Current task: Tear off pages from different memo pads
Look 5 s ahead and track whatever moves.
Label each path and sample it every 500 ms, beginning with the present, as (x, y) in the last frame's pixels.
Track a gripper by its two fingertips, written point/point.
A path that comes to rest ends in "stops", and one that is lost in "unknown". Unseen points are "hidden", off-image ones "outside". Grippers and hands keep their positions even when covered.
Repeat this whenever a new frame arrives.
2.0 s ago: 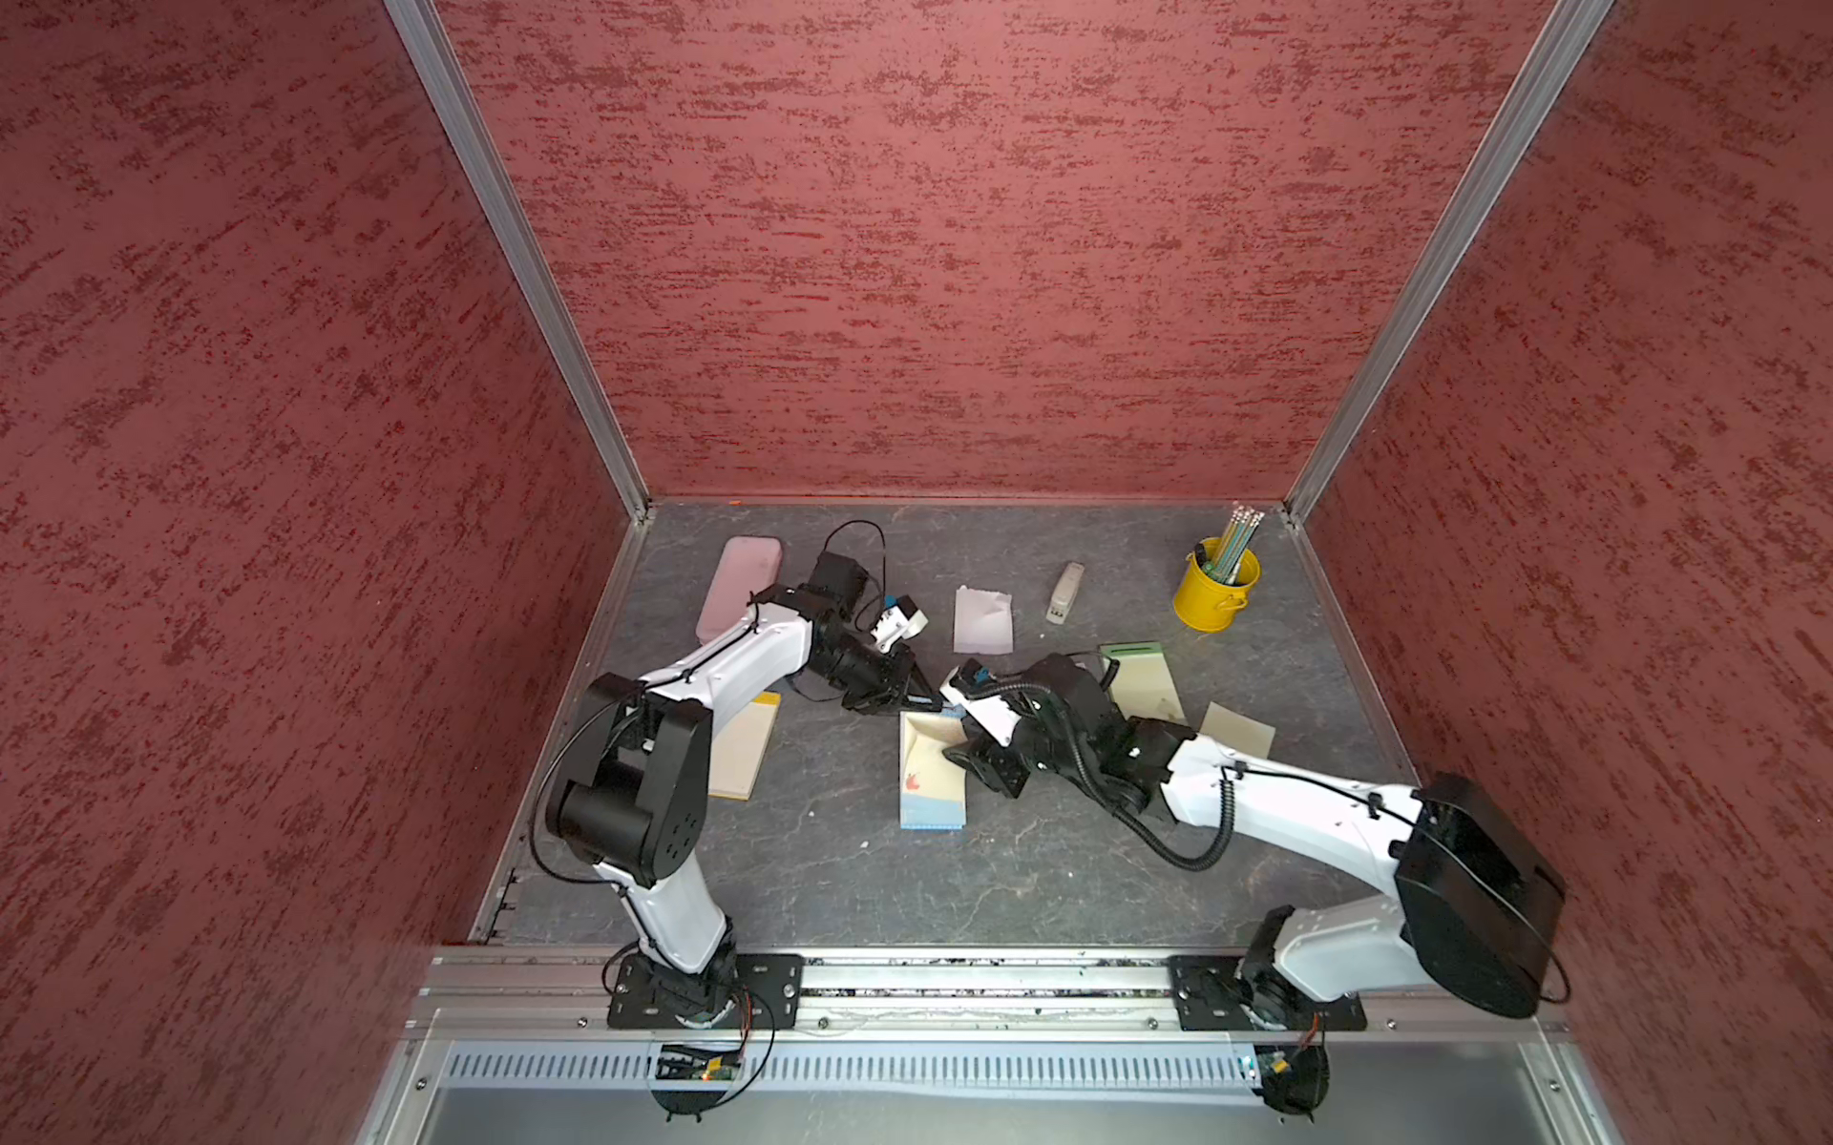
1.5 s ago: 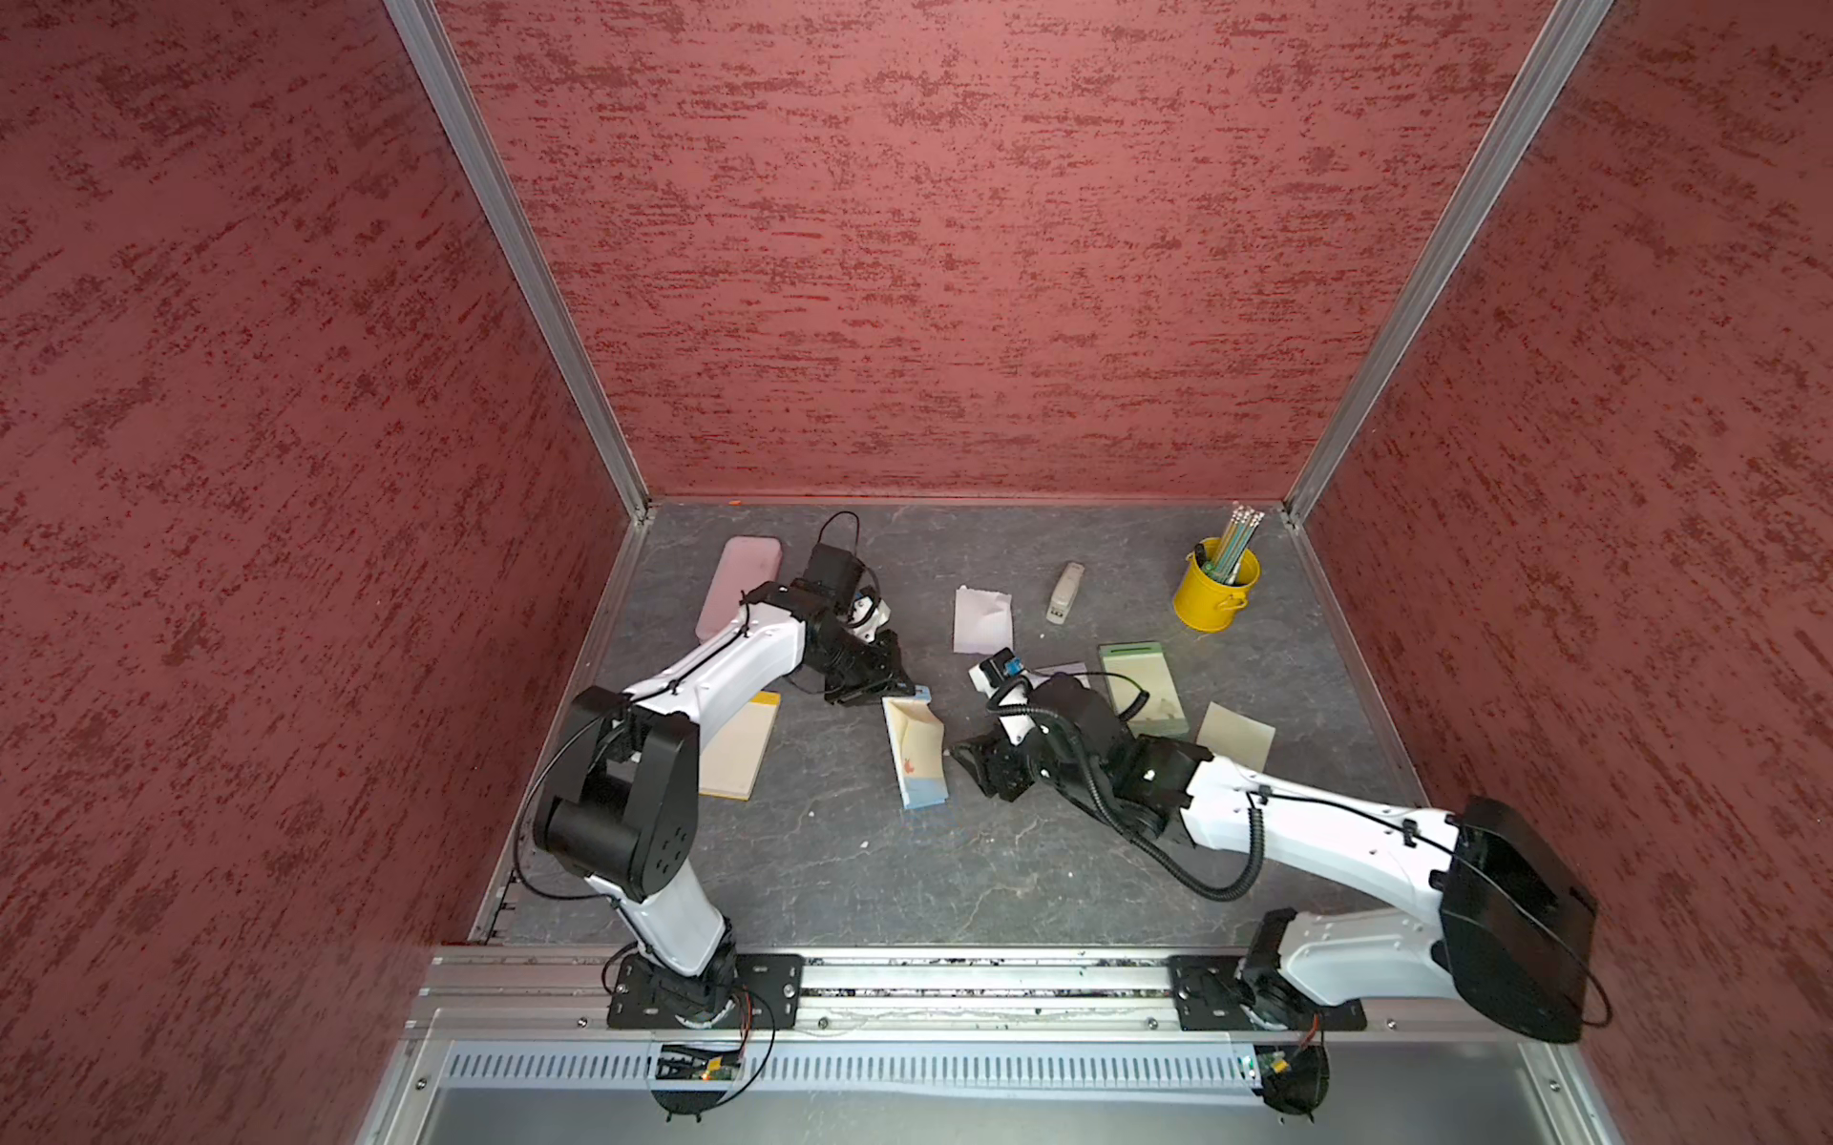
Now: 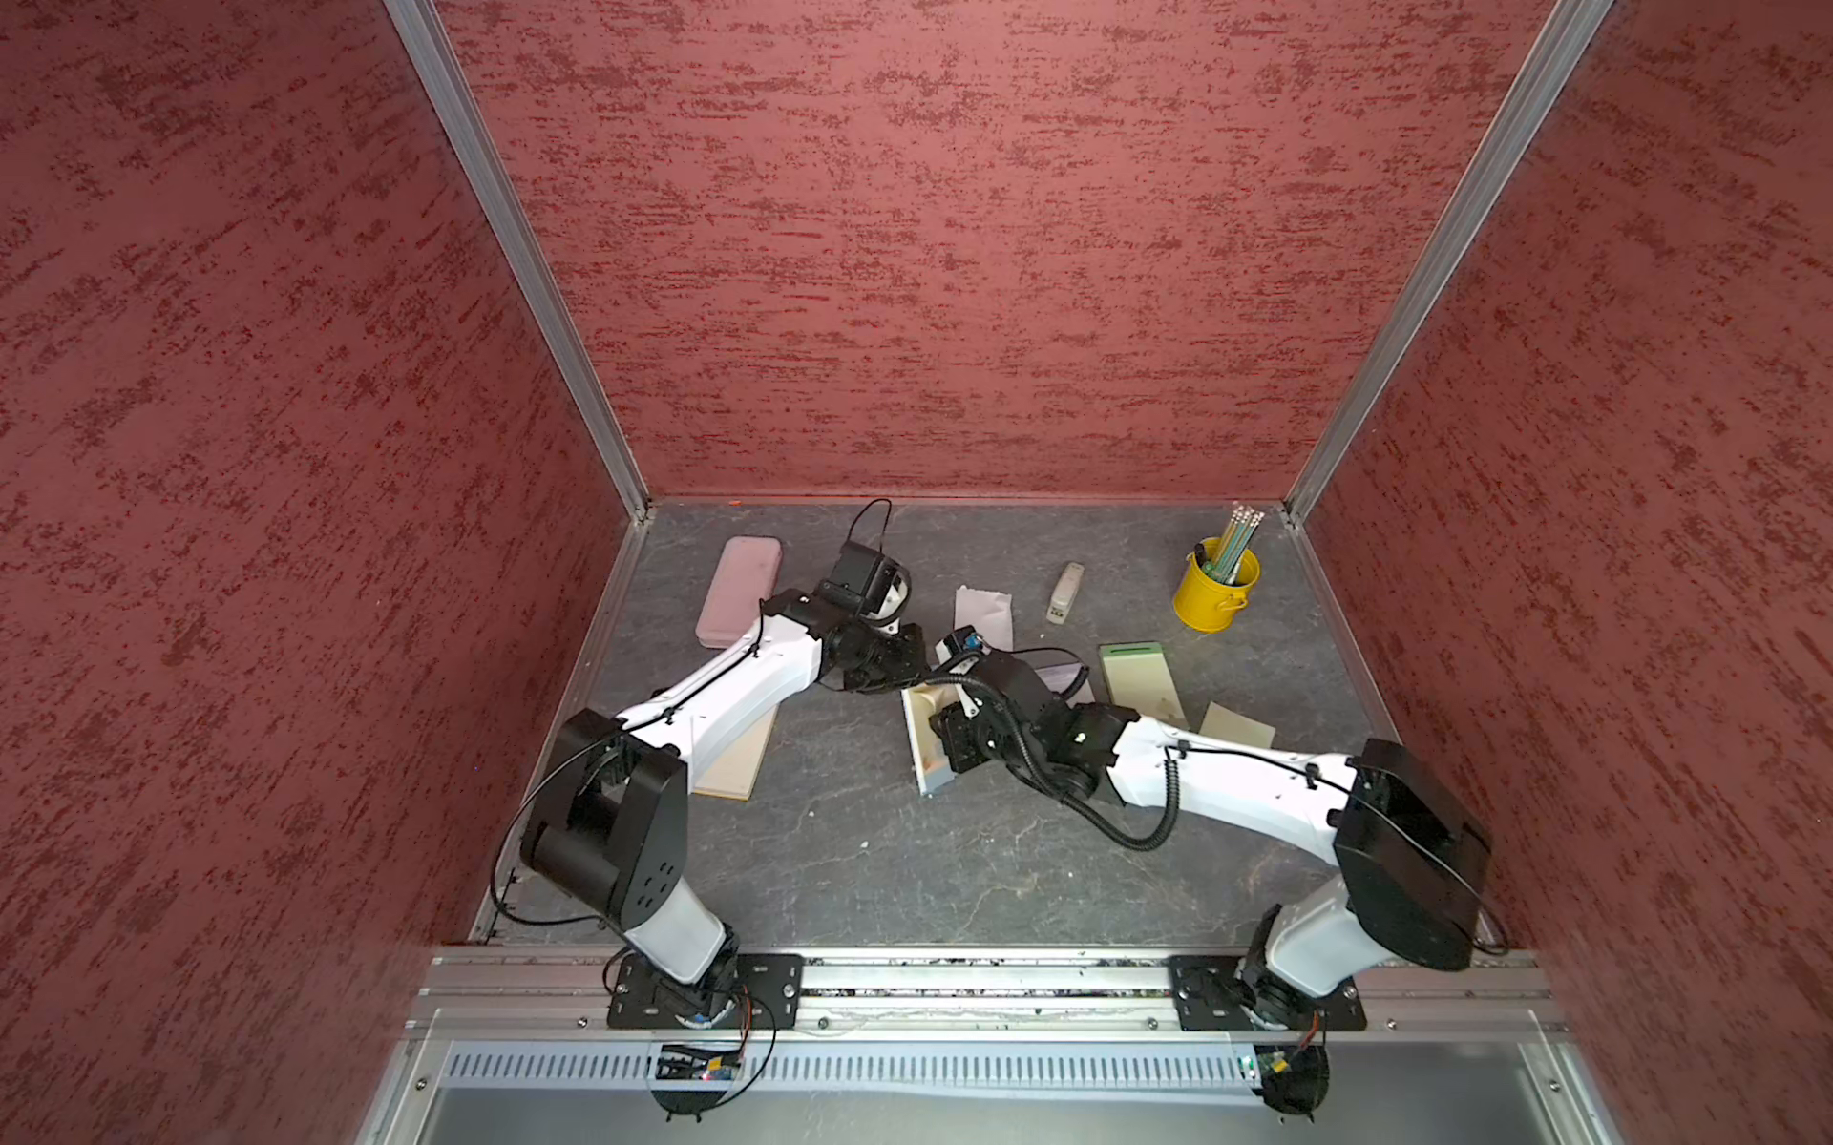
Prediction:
cream page with blue edge: (936, 727) (936, 732) (939, 739) (931, 753) (934, 756) (936, 760) (936, 763) (936, 764) (939, 759) (943, 748) (944, 741)
robot's left gripper: (919, 677)/(928, 675) (921, 687)/(931, 686) (931, 695)/(939, 694) (932, 697)/(939, 696) (937, 698)/(944, 697) (945, 701)/(952, 700) (944, 707)/(951, 706) (946, 708)/(953, 707) (943, 701)/(950, 699) stops
robot's right gripper: (934, 719)/(946, 714) (943, 721)/(968, 706) (946, 716)/(980, 696) (946, 740)/(975, 716) (954, 746)/(957, 744) (930, 761)/(936, 756) (929, 765)/(930, 764) (928, 767)/(931, 765) (928, 768)/(934, 763) (942, 781)/(957, 765) (952, 773)/(975, 751)

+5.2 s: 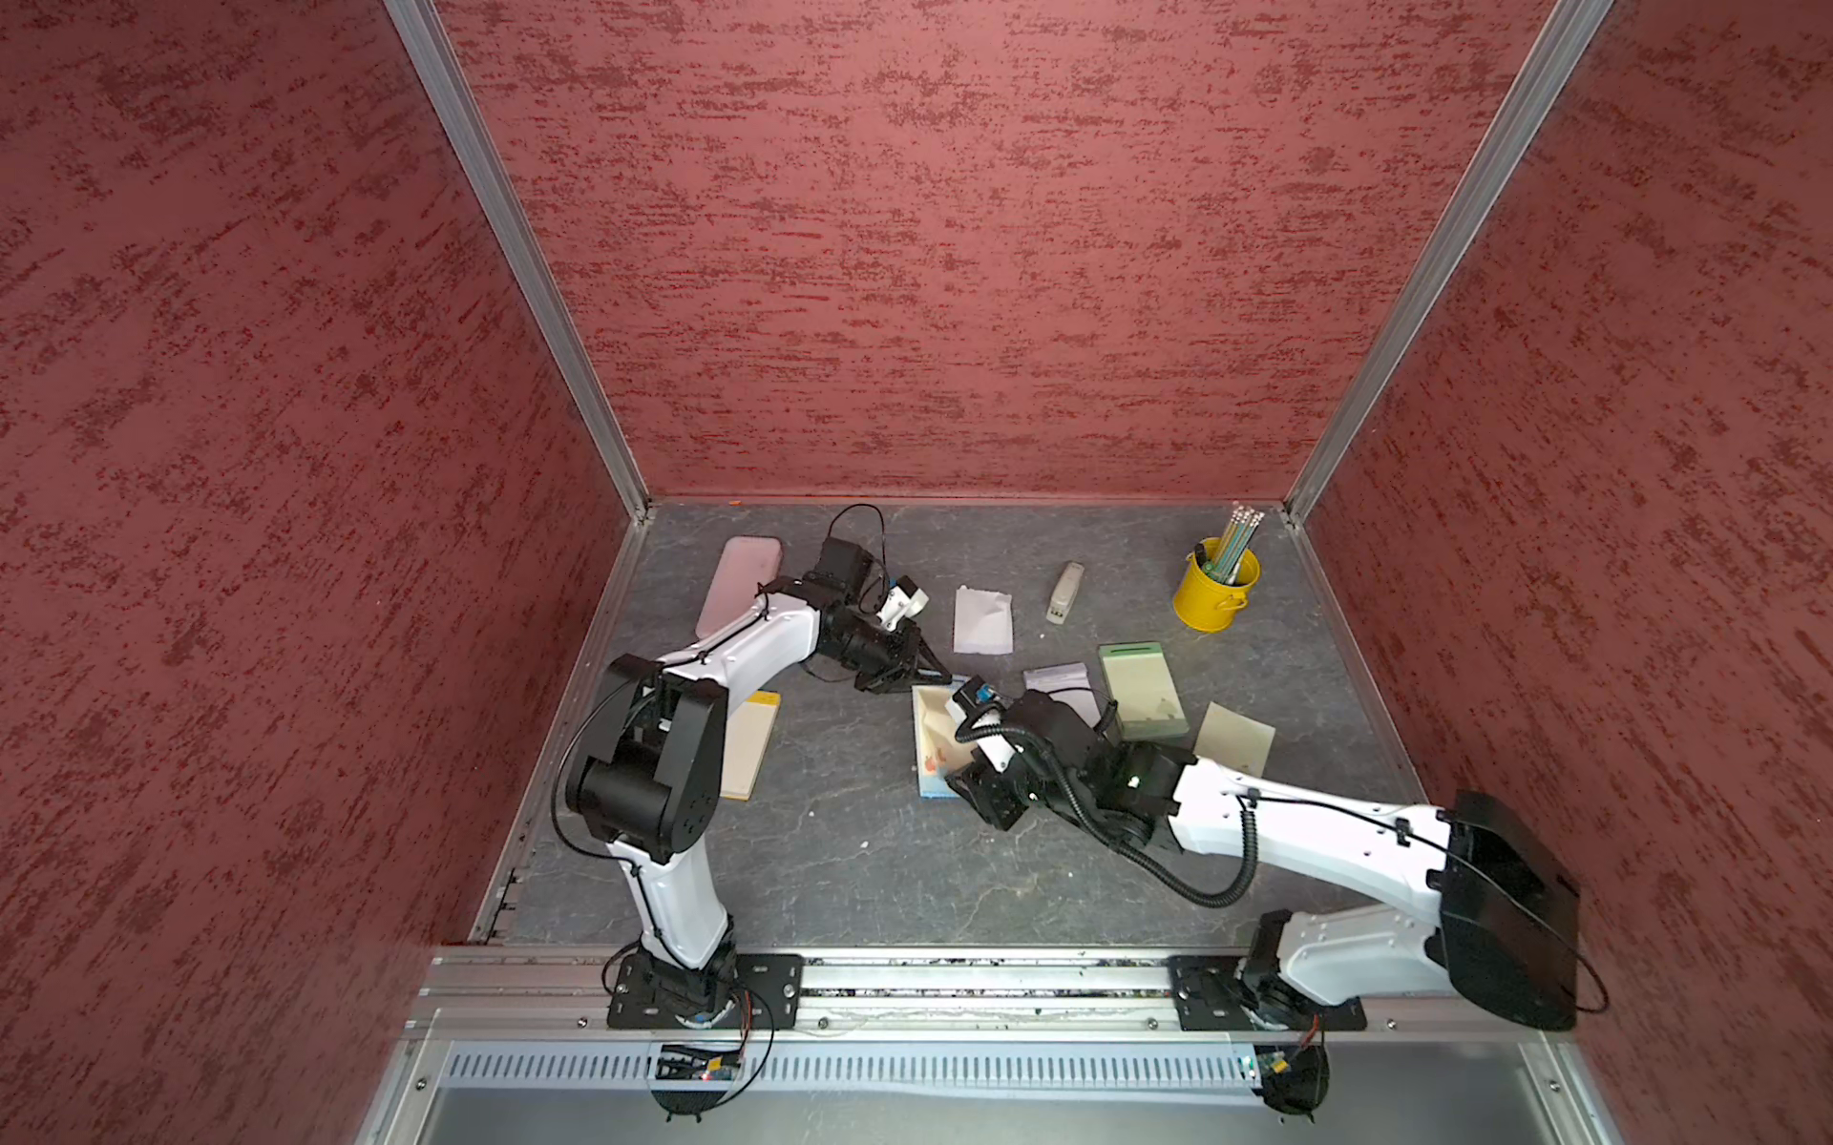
cream page with blue edge: (945, 739) (945, 739) (948, 741) (952, 745) (961, 747) (965, 743) (968, 739) (971, 735) (978, 729) stops
robot's left gripper: (942, 683)/(949, 680) (944, 683)/(951, 680) (949, 686)/(955, 683) (953, 688)/(960, 686) (956, 700)/(963, 698) (958, 699)/(965, 697) (944, 672)/(959, 666) (890, 661)/(921, 661) (924, 707)/(956, 717) (945, 717)/(968, 722) (944, 720)/(965, 722)
robot's right gripper: (949, 780)/(973, 757) (947, 786)/(973, 759) (951, 782)/(971, 761) (957, 770)/(975, 753) (974, 746)/(976, 743) (981, 724)/(981, 724) (986, 715)/(986, 715) (990, 702)/(990, 702) stops

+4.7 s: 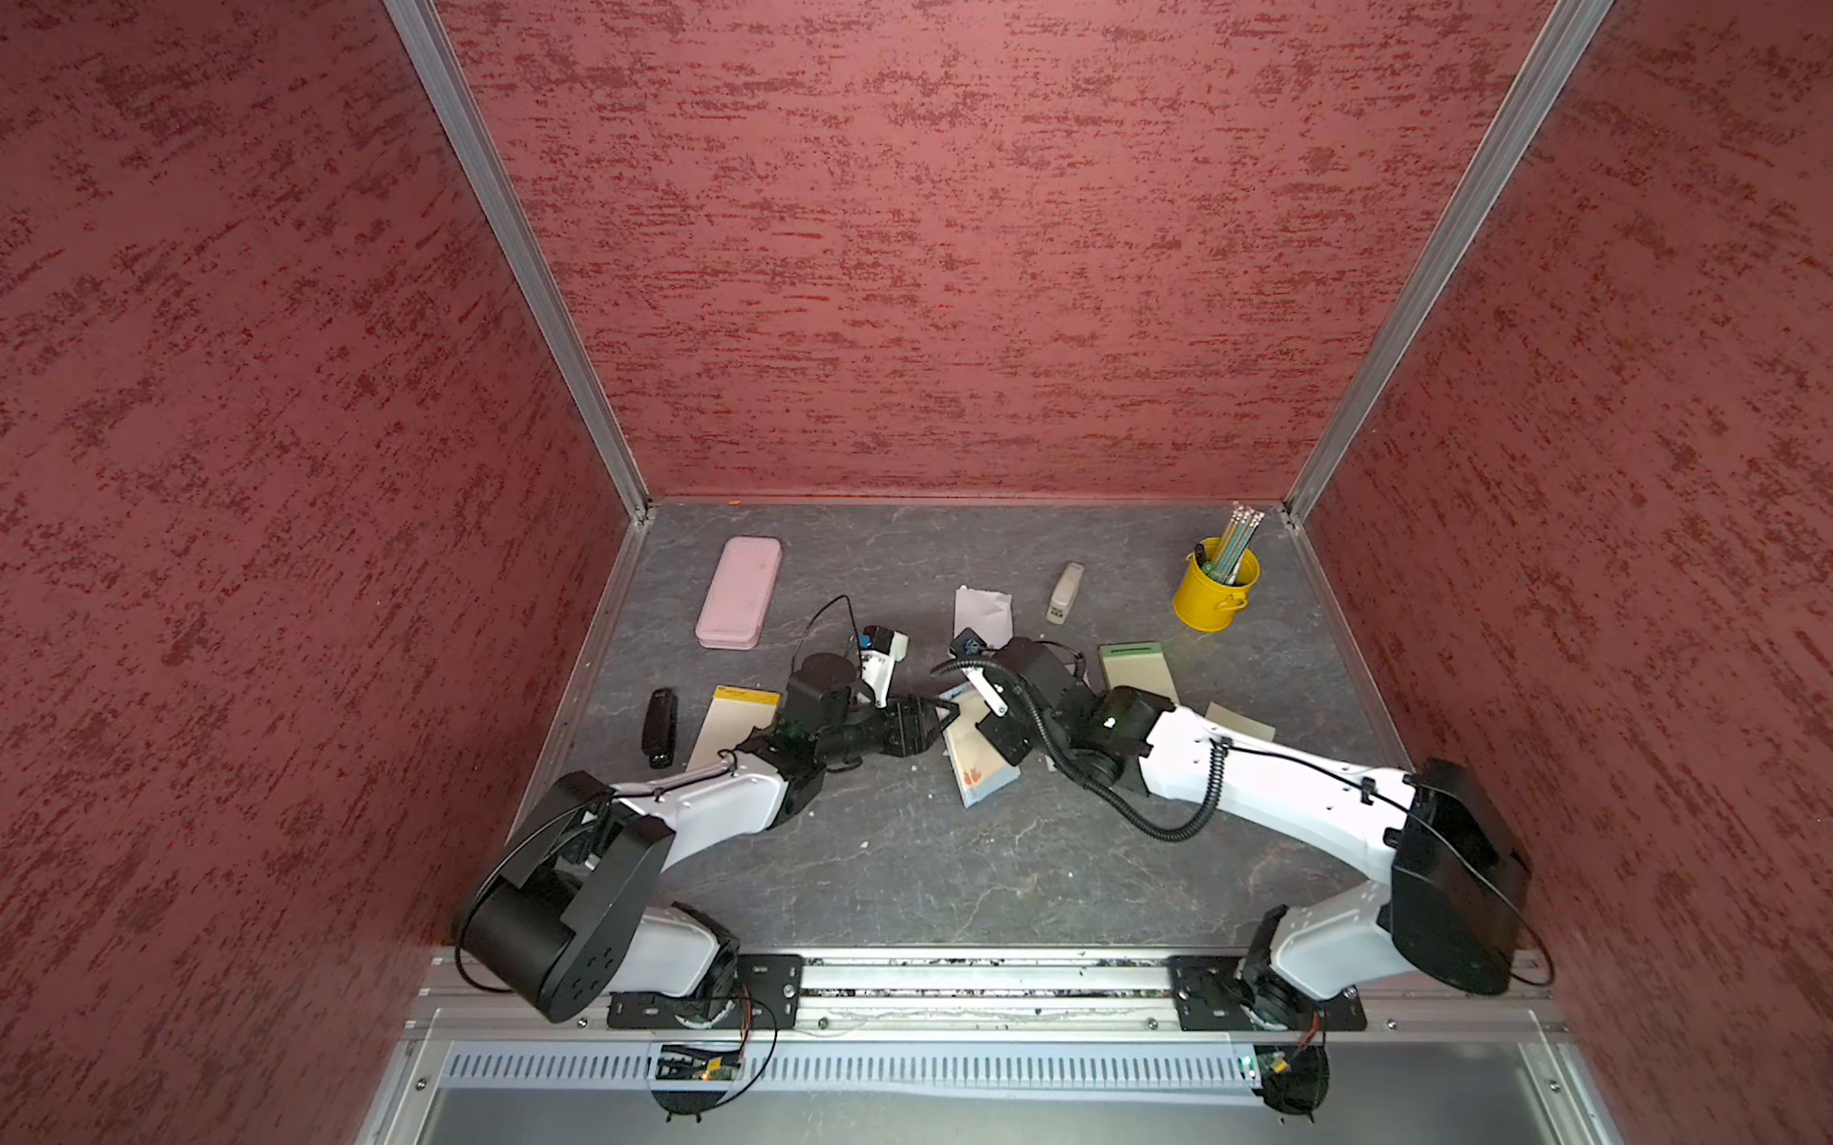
blue-edged memo pad: (977, 744) (975, 738) (984, 731) (985, 732) (1003, 727) (1022, 723) stops
cream page with blue edge: (982, 721) (987, 710) (1005, 673) (1021, 611) (1028, 606) (1035, 600) (1020, 602) (959, 583) (907, 601) (880, 621) (877, 616)
robot's left gripper: (934, 709)/(958, 711) (953, 724)/(966, 725) (957, 717)/(960, 717) (951, 737)/(953, 737) (980, 721)/(982, 719) (1017, 705)/(1019, 704) (982, 721)/(1005, 710) (839, 696)/(893, 674) (741, 703)/(797, 669) (715, 712)/(769, 676) (694, 737)/(744, 696)
robot's right gripper: (993, 695)/(993, 695) (995, 692)/(995, 692) (1007, 676)/(1007, 676) (1062, 597)/(1062, 597) (1068, 600)/(1068, 600) (1065, 606)/(1065, 606) (1048, 620)/(1048, 620) (976, 596)/(976, 596) (933, 593)/(933, 593) (865, 645)/(886, 631) (861, 648)/(895, 630)

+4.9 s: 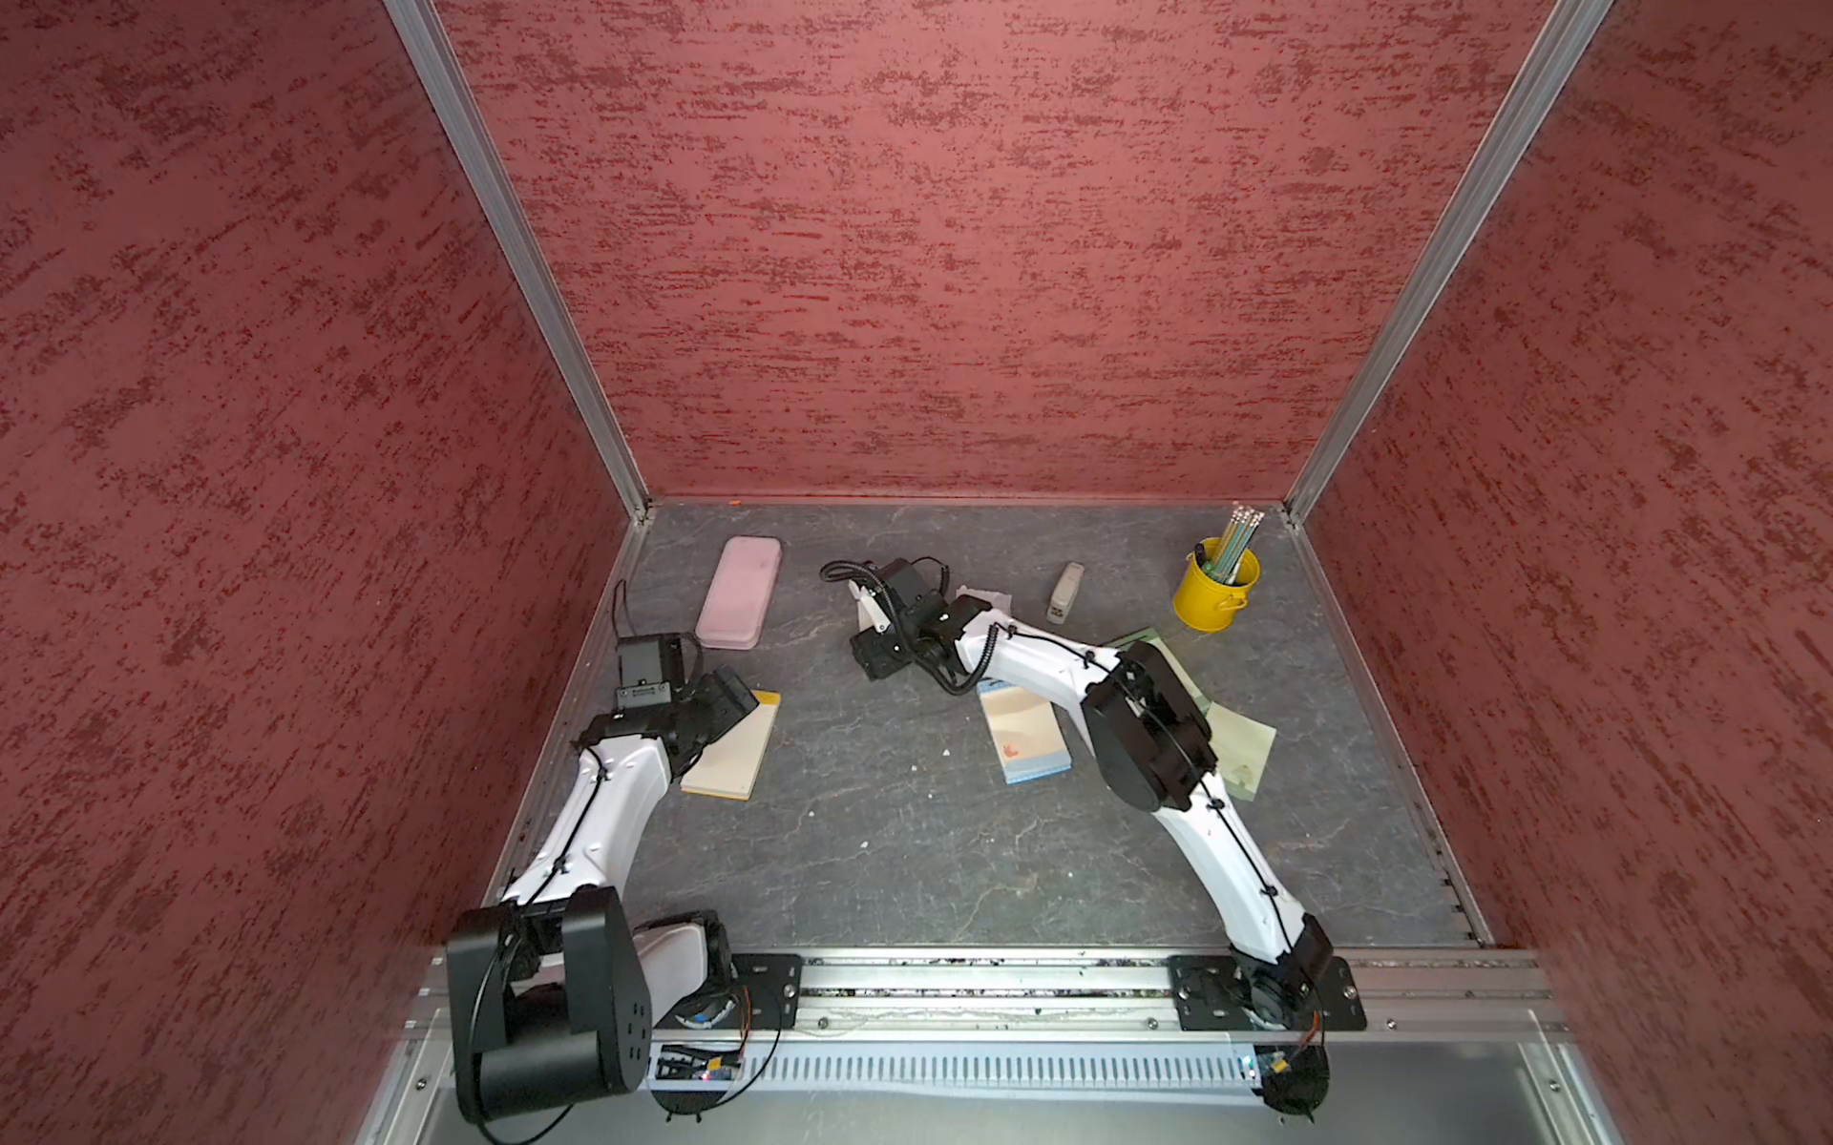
yellow-topped memo pad: (733, 744) (762, 741) (797, 748) (829, 768) (842, 775) (890, 782) (897, 781) (894, 779) (900, 776) (914, 758) (914, 727)
robot's left gripper: (696, 734)/(746, 693) (706, 731)/(746, 697) (799, 730)/(836, 701) (792, 717)/(832, 692) (817, 751)/(854, 727) (836, 773)/(870, 747) (849, 796)/(879, 774) (862, 794)/(878, 782) (866, 793)/(878, 784) (838, 719)/(863, 692) (878, 687)/(902, 664)
robot's right gripper: (859, 651)/(892, 632) (852, 666)/(880, 665) (862, 704)/(886, 710) (881, 766)/(906, 772) (878, 768)/(902, 776) (925, 735)/(948, 743) (929, 779)/(947, 780) (923, 788)/(927, 788) (912, 780)/(913, 780) (936, 738)/(937, 738) (926, 714)/(927, 714)

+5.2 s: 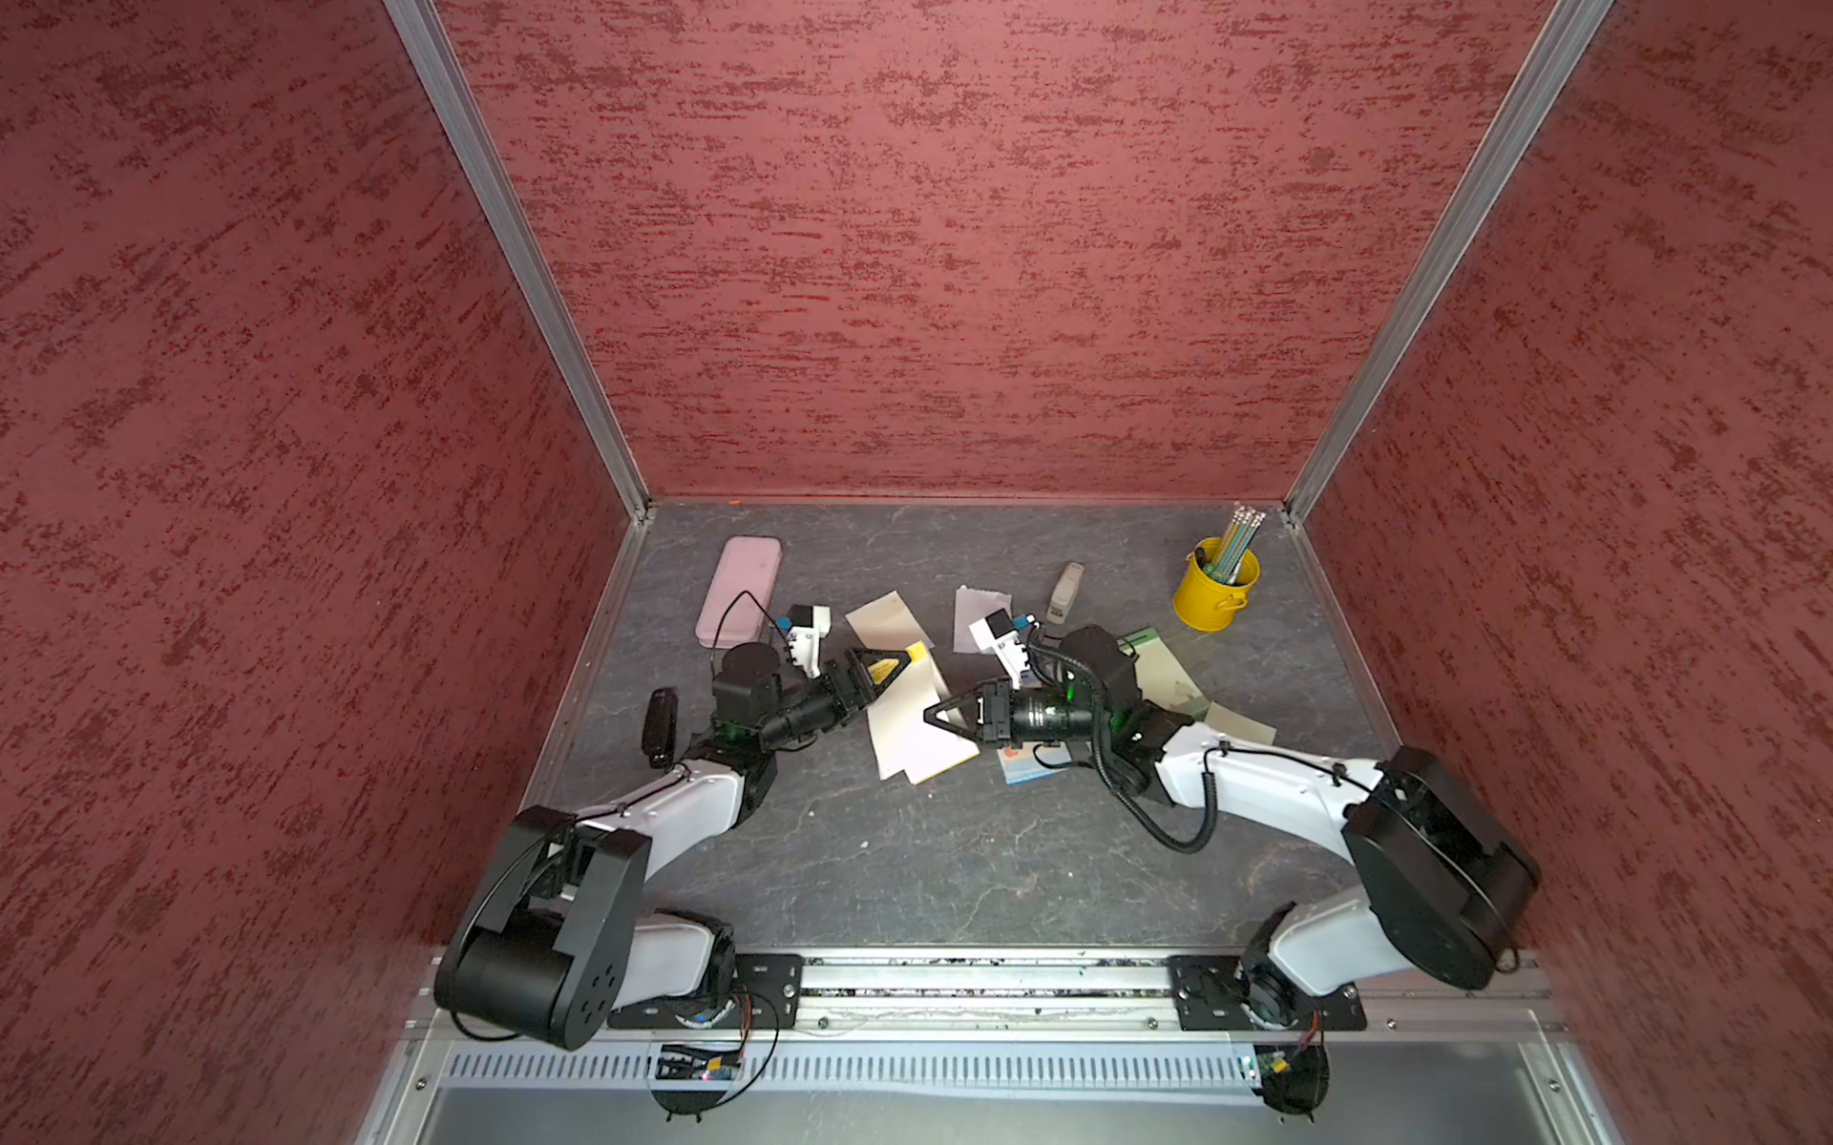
robot's left gripper: (886, 677)/(907, 658) (892, 666)/(903, 656) (882, 657)/(886, 654) (880, 657)/(883, 654) (889, 660)/(893, 657) (900, 661)/(904, 658) (927, 674)/(932, 672) (909, 664)/(914, 662) (915, 668)/(920, 666) stops
robot's right gripper: (924, 716)/(924, 716) (927, 713)/(927, 713) (932, 715)/(932, 715) (955, 730)/(970, 729) (934, 785)/(959, 745) (934, 784)/(945, 759) (935, 772)/(947, 749) (920, 793)/(944, 743) (921, 797)/(943, 747) (929, 775)/(946, 744) (934, 749)/(936, 746)

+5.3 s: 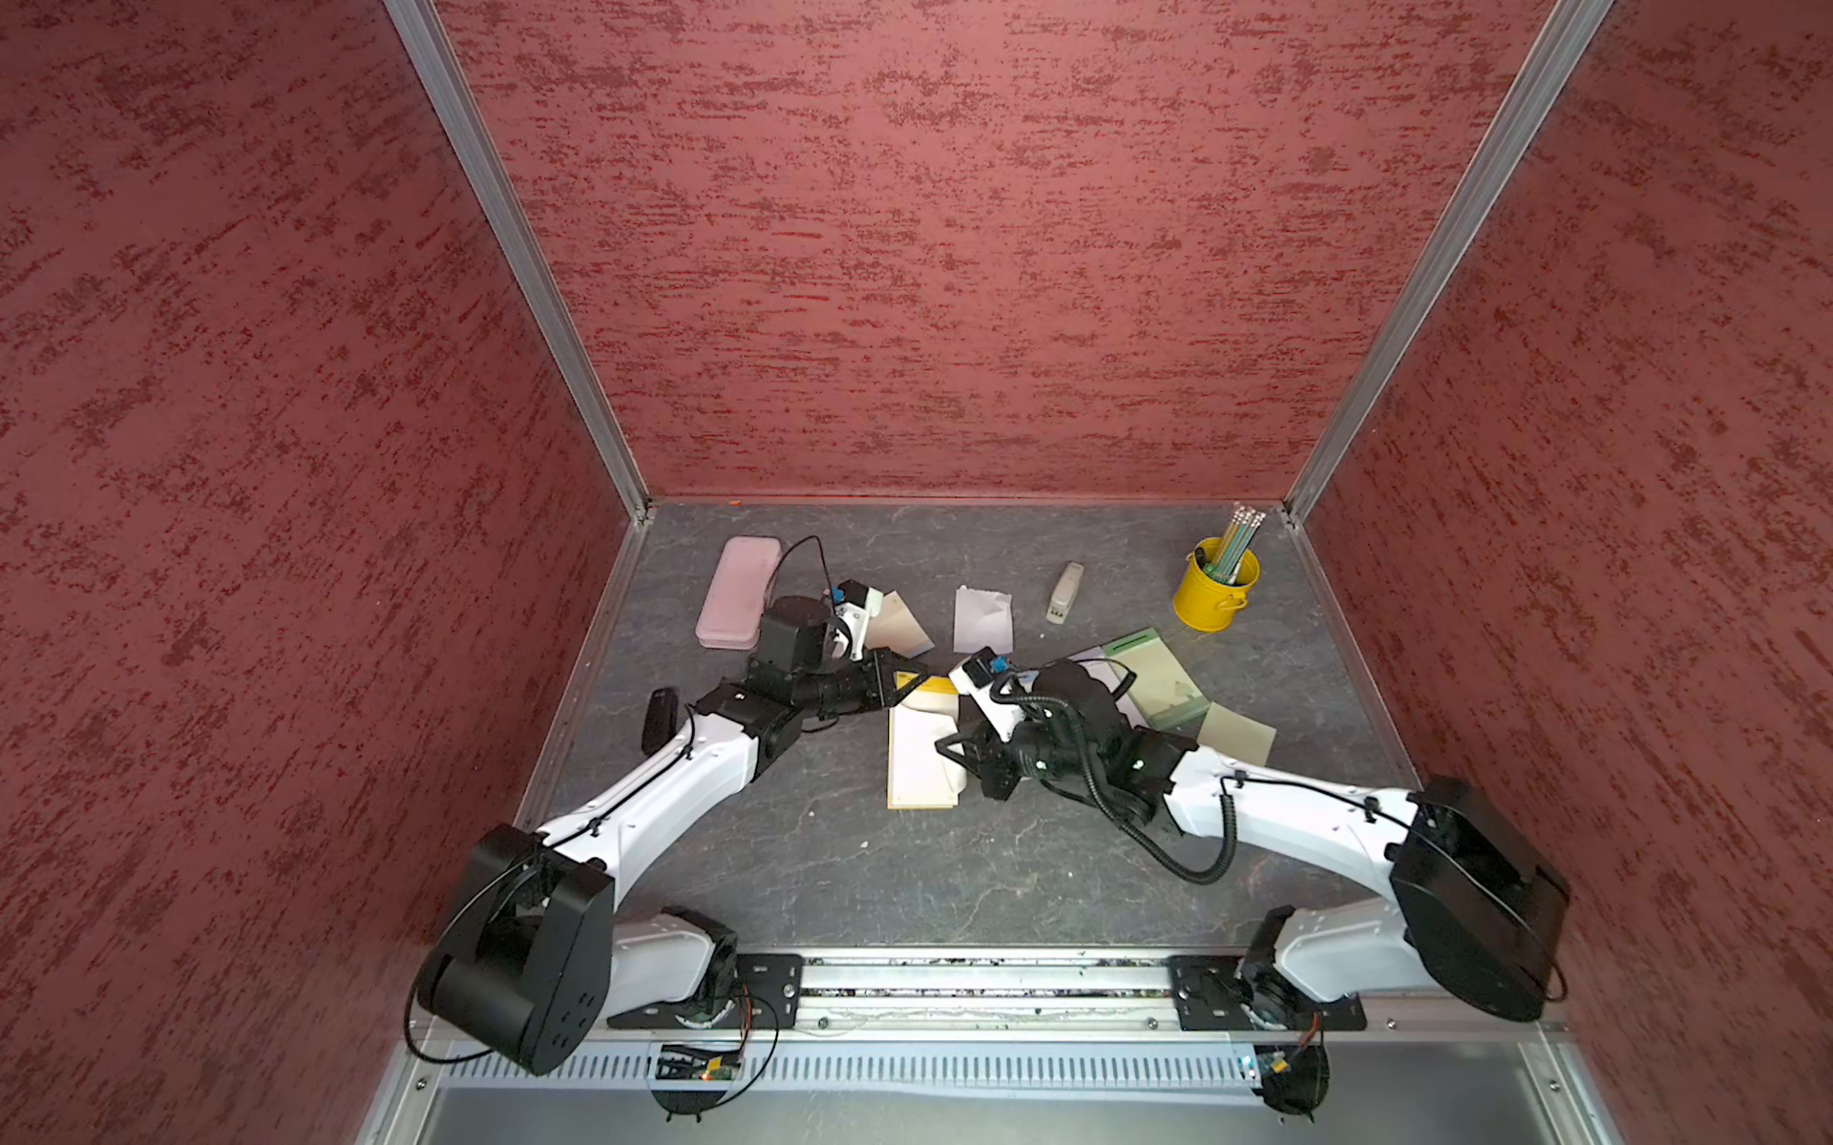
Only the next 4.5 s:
robot's left gripper: (922, 674)/(928, 672) (920, 678)/(926, 677) (906, 678)/(913, 677) (894, 670)/(901, 670) (888, 662)/(896, 662) (884, 660)/(893, 659) (909, 677)/(916, 676) (889, 660)/(895, 657) (894, 660)/(900, 658) (907, 668)/(913, 666)
robot's right gripper: (934, 748)/(936, 746) (925, 740)/(926, 739) (941, 727)/(956, 716) (969, 722)/(994, 711) (906, 754)/(937, 737) (916, 749)/(927, 743) (904, 755)/(915, 747) (875, 785)/(892, 769) (934, 768)/(956, 739) (925, 799)/(946, 761)

